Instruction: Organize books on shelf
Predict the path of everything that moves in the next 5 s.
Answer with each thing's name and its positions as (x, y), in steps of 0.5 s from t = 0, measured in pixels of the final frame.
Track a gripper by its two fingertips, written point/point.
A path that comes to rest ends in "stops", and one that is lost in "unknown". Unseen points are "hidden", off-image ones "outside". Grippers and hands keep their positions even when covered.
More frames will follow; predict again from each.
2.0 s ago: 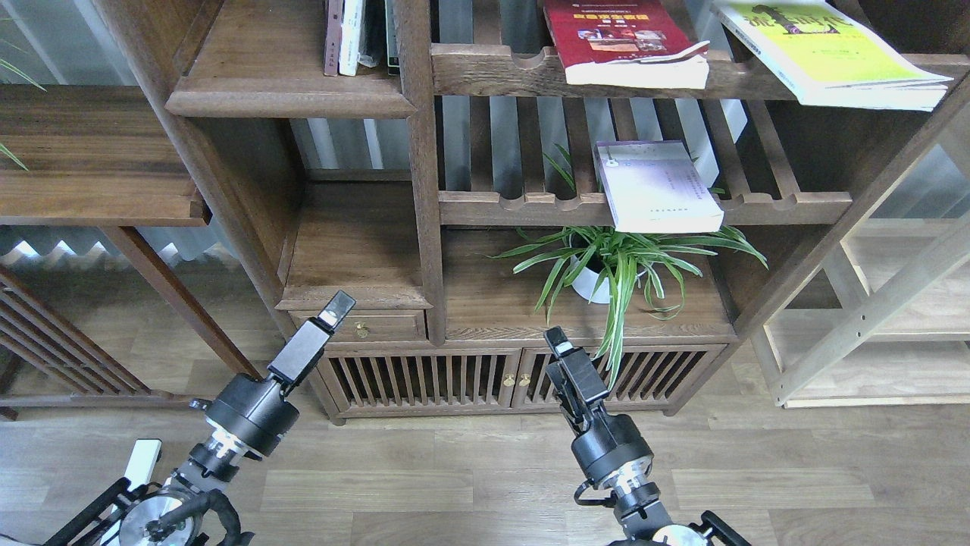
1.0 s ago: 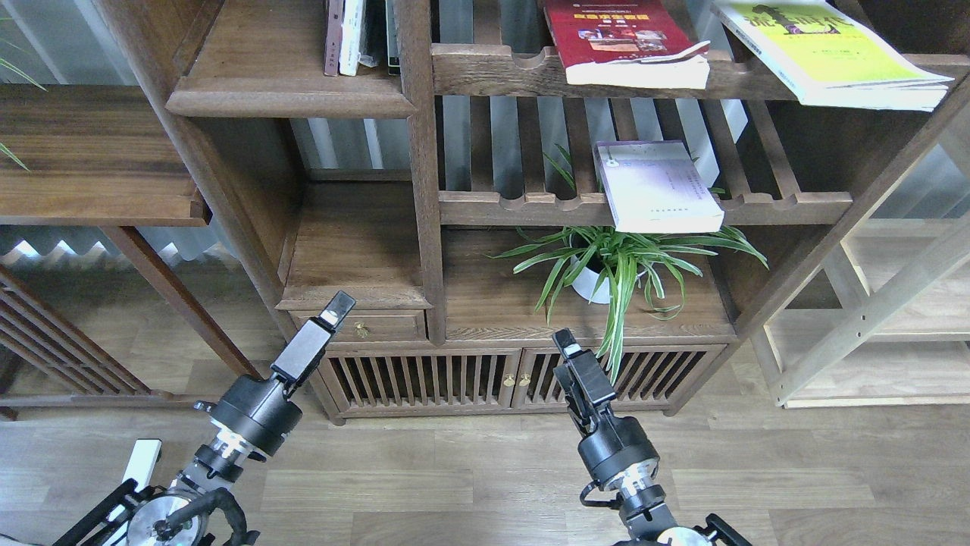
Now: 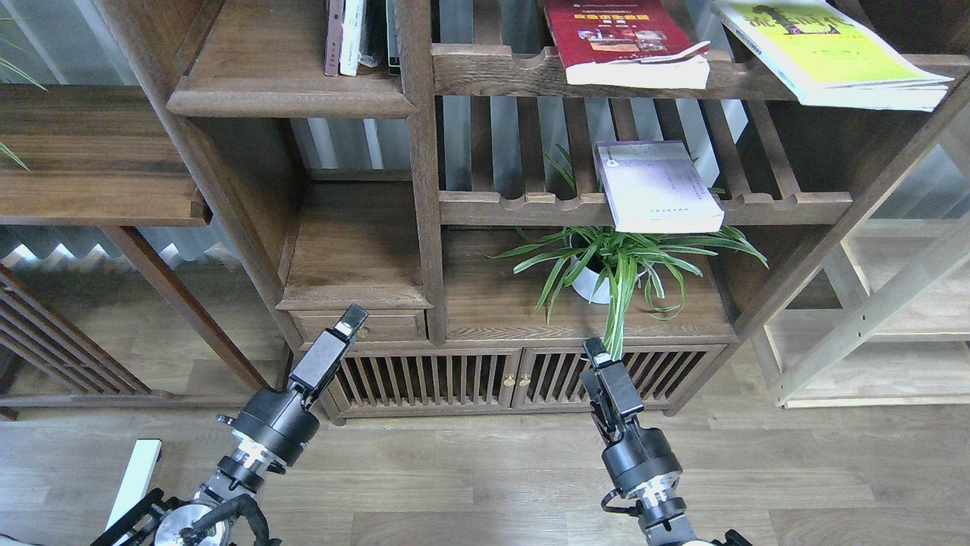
robot's left gripper: (336, 302)/(394, 345) (337, 309)/(395, 351) (345, 308)/(402, 349) (350, 308)/(407, 349) (353, 310)/(411, 350) (355, 311)/(413, 350) (333, 330)/(390, 365) (351, 348)/(405, 387) (350, 325)/(402, 367) (343, 304)/(396, 345) (337, 303)/(391, 343)
robot's right gripper: (619, 347)/(558, 369) (620, 355)/(560, 376) (621, 360)/(562, 381) (622, 363)/(563, 385) (623, 366)/(563, 387) (624, 368)/(565, 389) (619, 401)/(560, 423) (610, 403)/(552, 427) (620, 387)/(561, 409) (627, 334)/(567, 354) (658, 278)/(596, 292)

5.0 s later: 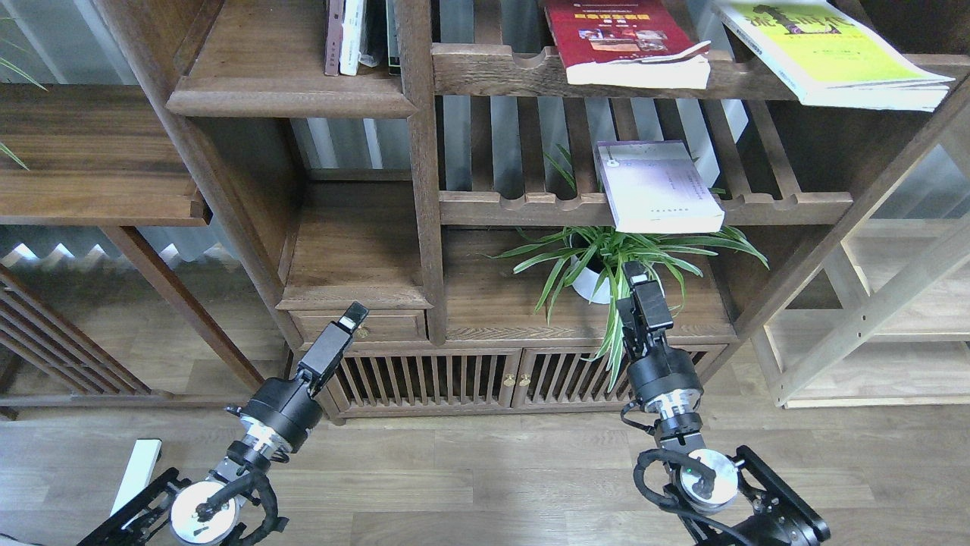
white and lavender book: (656, 187) (657, 187) (657, 187) (658, 187) (659, 187) (659, 187) (656, 179) (638, 194) (630, 225) (596, 246) (542, 280)
robot's left gripper: (337, 303)/(391, 344) (321, 299)/(376, 337) (306, 298)/(362, 335) (298, 296)/(355, 333) (293, 301)/(350, 337) (284, 302)/(341, 338) (277, 302)/(335, 338) (273, 309)/(330, 344) (280, 312)/(336, 349) (300, 290)/(351, 335) (320, 284)/(369, 333)
robot's right gripper: (657, 279)/(595, 293) (674, 256)/(614, 267) (679, 218)/(618, 231) (695, 213)/(634, 224) (687, 216)/(640, 225) (680, 213)/(660, 217) (666, 210)/(663, 211) (652, 233)/(649, 234) (645, 267)/(643, 268) (611, 279)/(609, 280) (566, 318)/(563, 320)

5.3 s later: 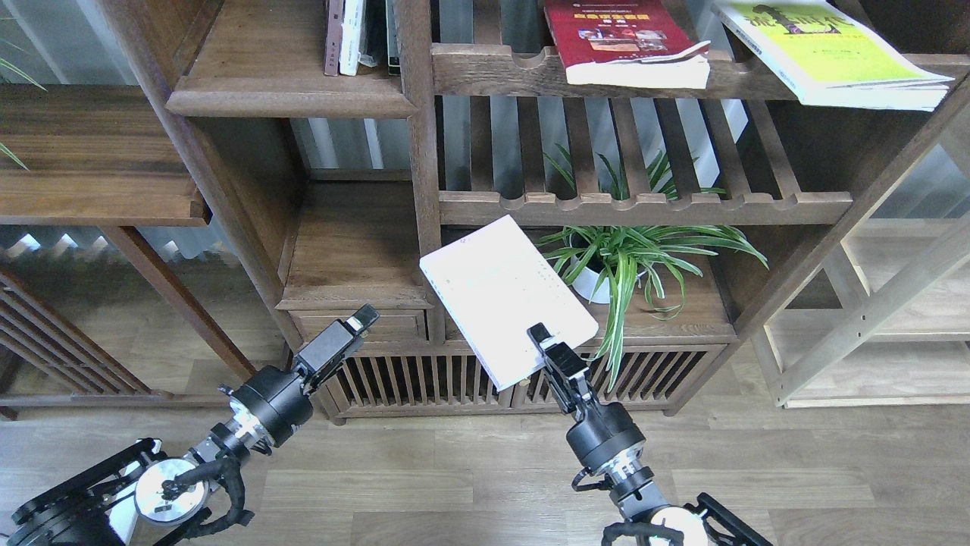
white and lavender book: (508, 302) (462, 323) (432, 347) (422, 358) (421, 358) (422, 360) (424, 362) (420, 357) (409, 351) (381, 350) (352, 335)
robot's left gripper: (351, 302)/(397, 353) (375, 320)/(419, 371) (392, 327)/(433, 377) (412, 349)/(440, 387) (414, 355)/(436, 384) (414, 358)/(427, 374) (421, 366)/(424, 370) (418, 362)/(420, 365) (411, 355)/(412, 357) (376, 354)/(377, 356) (356, 341)/(357, 342)
robot's right gripper: (540, 330)/(537, 332) (489, 353)/(486, 355) (472, 368)/(469, 370) (461, 381)/(459, 383) (462, 380)/(459, 382) (463, 381)/(460, 383) (466, 380)/(458, 387) (491, 363)/(462, 387) (532, 346)/(494, 372) (549, 348)/(511, 371) (550, 349)/(512, 373)

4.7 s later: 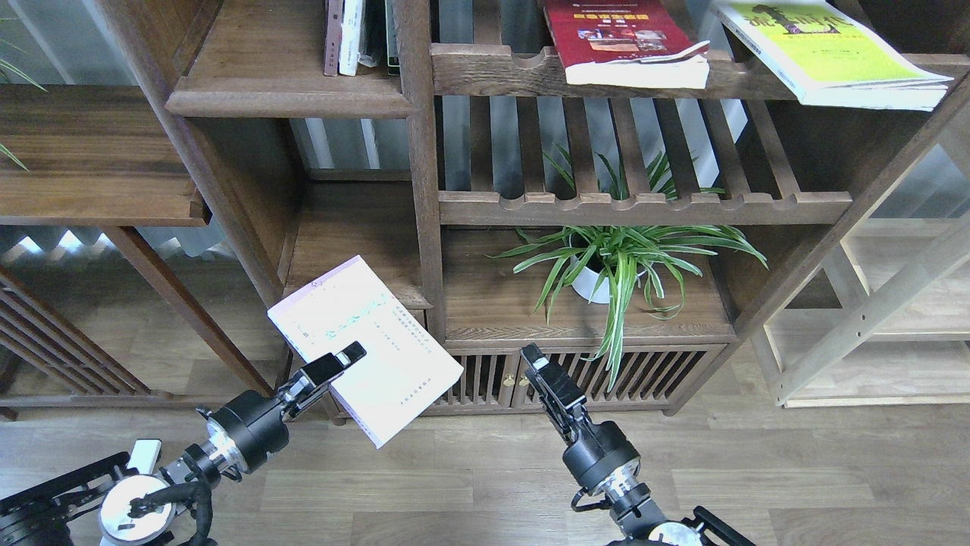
white and lavender book: (365, 350) (340, 314) (311, 267) (266, 243) (230, 252) (199, 231) (162, 203) (148, 154) (153, 100) (172, 63) (167, 25)
robot's left gripper: (366, 356)/(367, 357) (352, 319)/(354, 320) (318, 277)/(320, 279) (279, 257)/(281, 259) (241, 269)/(242, 271) (214, 246)/(216, 247) (167, 217)/(169, 220) (165, 171)/(167, 173) (171, 109)/(173, 112) (185, 70)/(187, 74) (170, 20)/(172, 24)
robot's right gripper: (550, 348)/(512, 371) (552, 348)/(514, 371) (557, 347)/(518, 370) (561, 343)/(522, 366) (563, 340)/(521, 364) (574, 341)/(521, 373) (585, 331)/(531, 361) stops

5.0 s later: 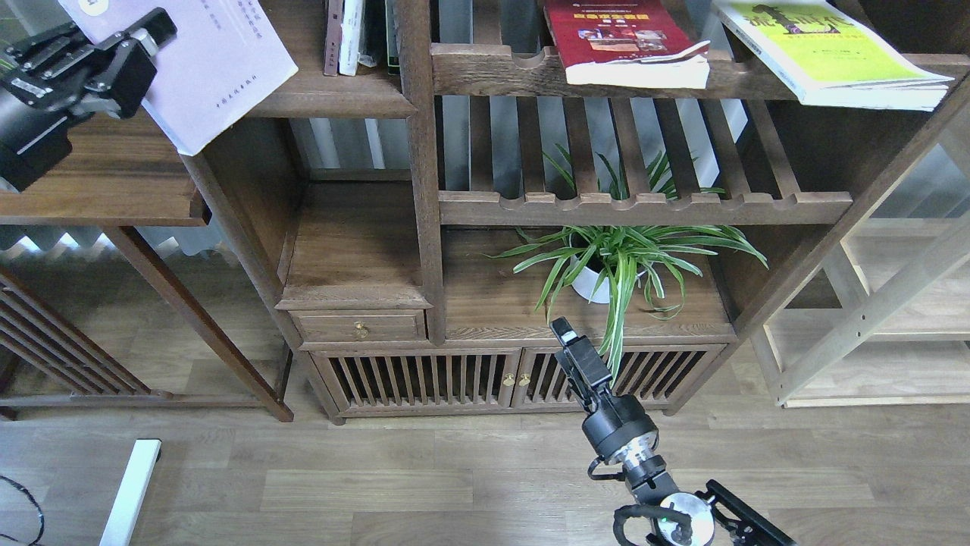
white and lavender book: (167, 24) (169, 9) (188, 3) (195, 3) (224, 6) (253, 4) (252, 2) (252, 0) (272, 0) (279, 3) (280, 9)
robot's left gripper: (167, 18)/(170, 22) outside outside outside outside outside outside outside outside outside outside
robot's right gripper: (588, 324)/(534, 353) (586, 315)/(531, 344) (586, 316)/(531, 345) (587, 317)/(532, 346) (589, 321)/(534, 349) (590, 325)/(535, 353) (597, 335)/(542, 362) (600, 342)/(545, 369) (607, 346)/(551, 371) (612, 355)/(557, 379) (614, 362)/(558, 386)

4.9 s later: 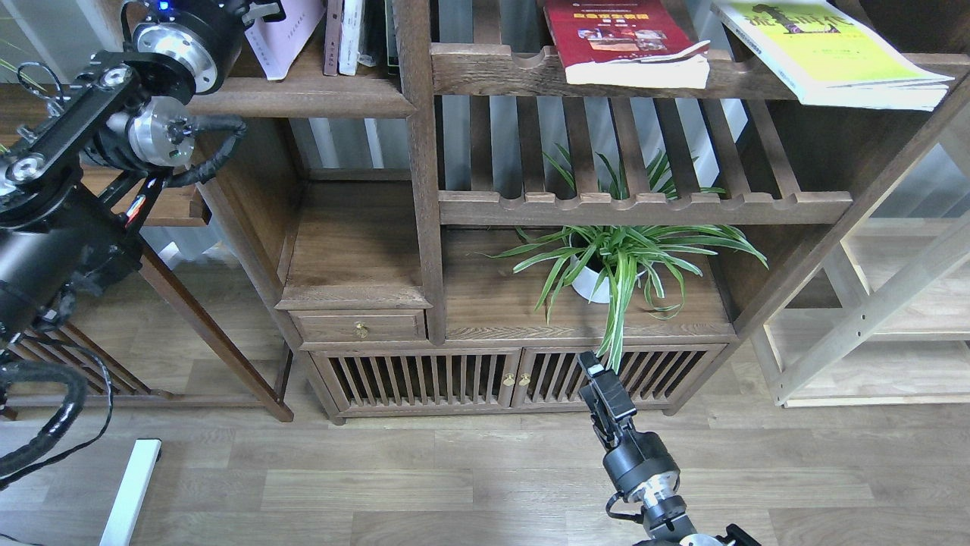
white and lavender book: (280, 9) (281, 12) (282, 12) (289, 12) (296, 13) (297, 15) (302, 15) stops
robot's right gripper: (614, 362)/(558, 386) (613, 362)/(558, 386) (614, 364)/(558, 388) (613, 366)/(557, 390) (613, 366)/(557, 390) (611, 367)/(556, 391) (611, 366)/(556, 390) (610, 368)/(555, 393) stops

